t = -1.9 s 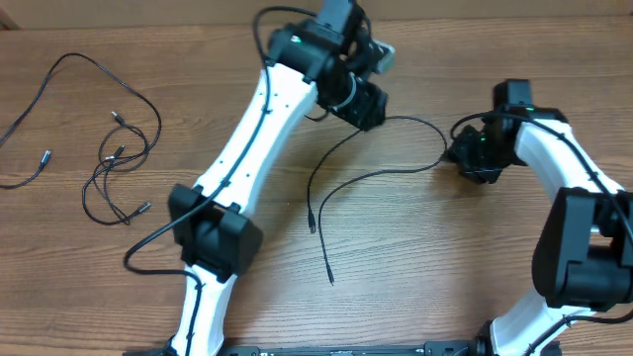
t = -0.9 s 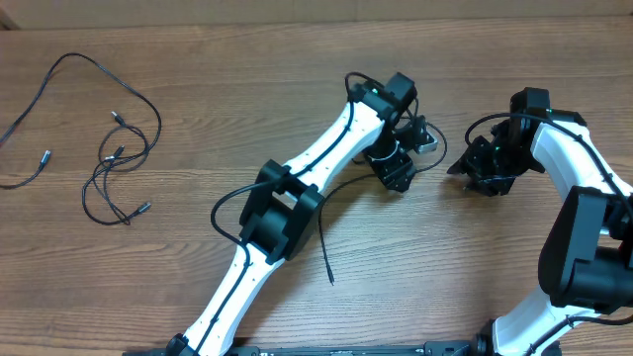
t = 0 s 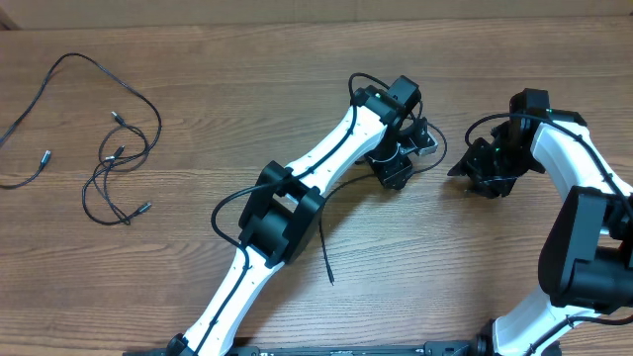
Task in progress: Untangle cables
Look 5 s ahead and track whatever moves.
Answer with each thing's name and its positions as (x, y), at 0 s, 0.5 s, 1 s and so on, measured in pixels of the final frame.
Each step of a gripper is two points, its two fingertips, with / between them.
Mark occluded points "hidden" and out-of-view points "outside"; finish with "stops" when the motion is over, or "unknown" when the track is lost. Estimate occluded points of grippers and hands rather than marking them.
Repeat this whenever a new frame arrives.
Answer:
thin black USB cable: (368, 175) (368, 181) (364, 180) (364, 180) (364, 180) (364, 180) (363, 180) (361, 167) (356, 153) (339, 153) (345, 168)
robot's left gripper: (390, 172)/(402, 189) (389, 173)/(389, 173) (374, 149)/(374, 149) (323, 149)/(339, 151) (310, 195)/(326, 195) (301, 202)/(316, 200) (308, 205)/(308, 205) (320, 124)/(320, 124) (319, 55)/(319, 55) (309, 62)/(309, 62) (312, 69)/(313, 69)
robot's right gripper: (452, 175)/(467, 188) (452, 175)/(467, 188) (448, 170)/(463, 183) (435, 161)/(452, 176) (435, 163)/(453, 178) (434, 163)/(454, 179) (434, 164)/(453, 180) (437, 135)/(456, 147) (410, 99)/(435, 95) (367, 92)/(388, 71) (358, 74)/(358, 74)

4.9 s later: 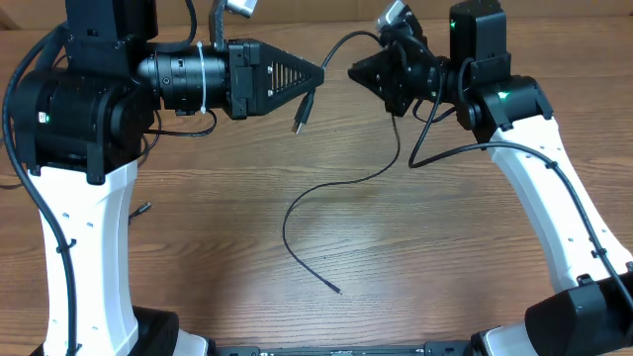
thin black USB cable: (342, 164) (355, 182) (370, 188) (392, 171) (400, 156) (406, 147) (383, 127) (283, 80) (146, 88) (78, 164) (79, 176)
robot's left gripper: (320, 73)/(320, 73) (274, 59)/(305, 56) (338, 104)/(360, 113) (415, 117)/(422, 148) (448, 102)/(453, 134) (460, 113)/(460, 114) (417, 71)/(417, 71) outside outside outside outside/(9, 31)
robot's right gripper: (354, 72)/(355, 71) (385, 89)/(385, 89) (414, 89)/(414, 89) (441, 58)/(441, 58) (440, 38)/(440, 38) (456, 21)/(456, 21) (488, 27)/(491, 55) (492, 61)/(515, 105) (489, 77)/(514, 121) (487, 82)/(513, 125) (473, 95)/(509, 124)

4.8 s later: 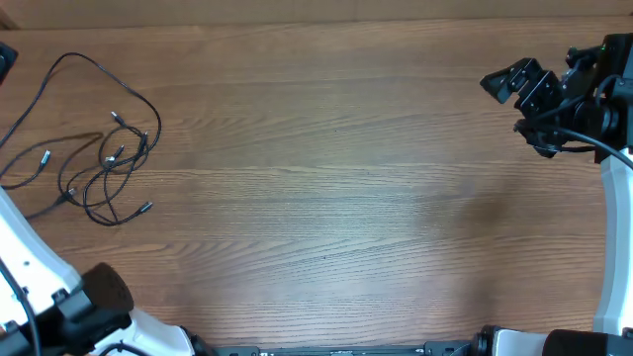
robot's left gripper: outside/(2, 46) (35, 69)/(74, 15) (51, 80)/(89, 27) (51, 80)/(89, 27) (51, 80)/(89, 27) (51, 80)/(89, 27) (51, 80)/(89, 27) (51, 80)/(89, 27) (51, 80)/(89, 27) (48, 82)/(92, 30) (105, 88)/(172, 78)
robot's right gripper: (484, 86)/(514, 124) (461, 125)/(509, 135) (484, 176)/(545, 173) (482, 196)/(540, 197) (477, 166)/(545, 146) (453, 190)/(513, 170) (450, 201)/(503, 191) stops

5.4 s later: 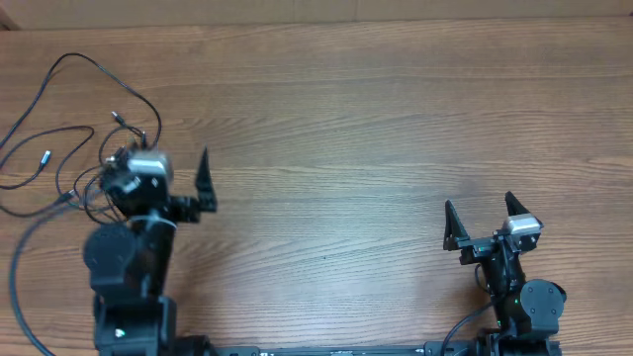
robot's left gripper: (140, 144)/(204, 150) (159, 195)/(218, 200) (174, 206)/(228, 212) stops

